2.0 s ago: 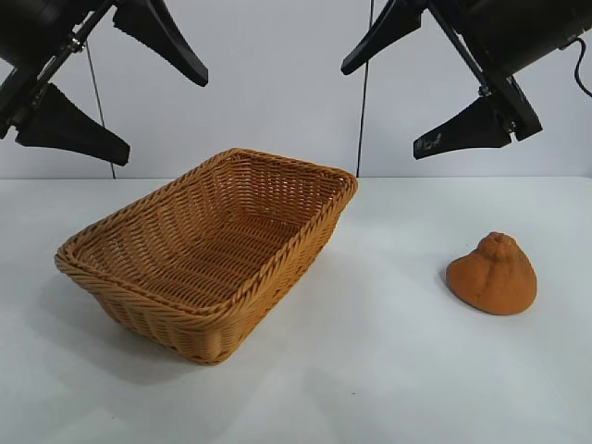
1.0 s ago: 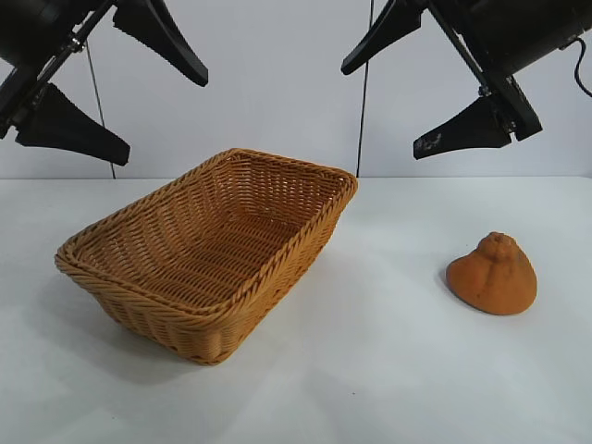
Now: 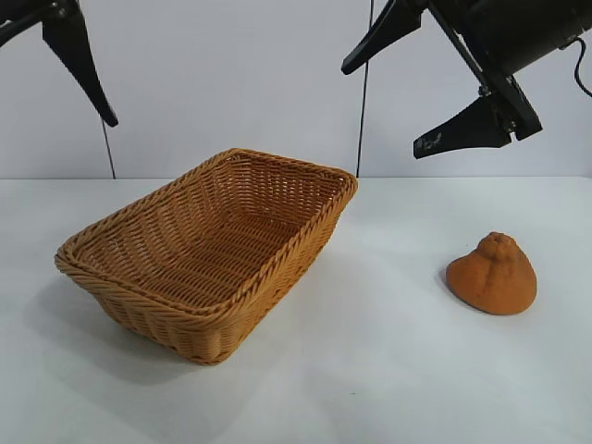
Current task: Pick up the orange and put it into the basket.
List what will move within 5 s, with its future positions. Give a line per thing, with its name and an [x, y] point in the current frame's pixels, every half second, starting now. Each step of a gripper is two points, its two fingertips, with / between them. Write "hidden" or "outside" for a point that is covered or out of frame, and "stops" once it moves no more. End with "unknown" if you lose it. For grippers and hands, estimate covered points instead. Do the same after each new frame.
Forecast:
brown wicker basket: [208, 252] [208, 252] [208, 252] [208, 252] [210, 254] [236, 251] [218, 184] [215, 188] [252, 227] [273, 274] [273, 274]
robot's left gripper: [11, 192]/[92, 148] [15, 239]/[93, 195] [75, 295]/[144, 253] [107, 345]/[165, 304] [112, 363]/[142, 341] [139, 336]/[146, 330] [98, 230]/[106, 225] [85, 214]/[94, 210] [129, 236]/[136, 233] [155, 285]/[162, 284] [135, 283]/[185, 271]

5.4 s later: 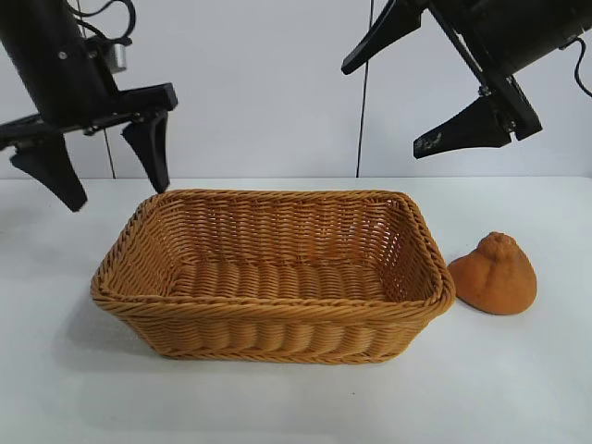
knobbly orange: [492, 276] [492, 276] [492, 276] [492, 276] [492, 276] [492, 276] [492, 276] [492, 276] [492, 275] [493, 272] [500, 203]
robot's left gripper: [104, 216]/[157, 206] outside/[17, 189] outside outside stops
robot's right gripper: [357, 104]/[401, 153] [357, 104]/[401, 153] [357, 104]/[401, 153] [356, 105]/[401, 155] [356, 105]/[401, 155] [360, 122]/[408, 169] [384, 125]/[437, 162] [511, 146]/[578, 157] [472, 231]/[531, 246] [486, 284]/[512, 291] [509, 211]/[512, 212]

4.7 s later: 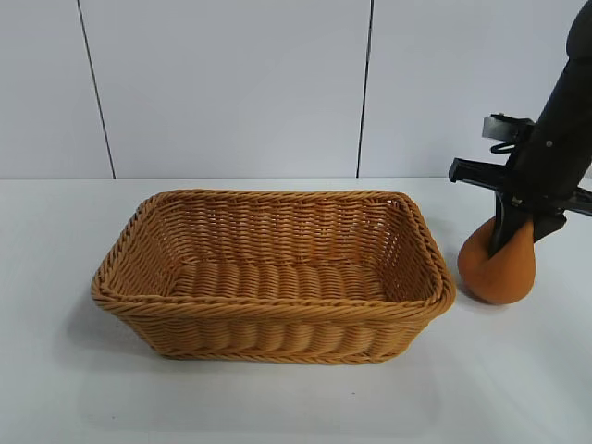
knobbly orange: [497, 260] [502, 158] [386, 137] [262, 209] [267, 243] [278, 272] stops
robot's right gripper: [499, 273]/[503, 274] [516, 166]/[520, 167] [363, 122]/[366, 123] [264, 220]/[268, 221] [262, 246]/[275, 249] [249, 266]/[309, 276] [322, 148]/[381, 147] [521, 118]/[584, 119] [553, 114]/outside outside outside

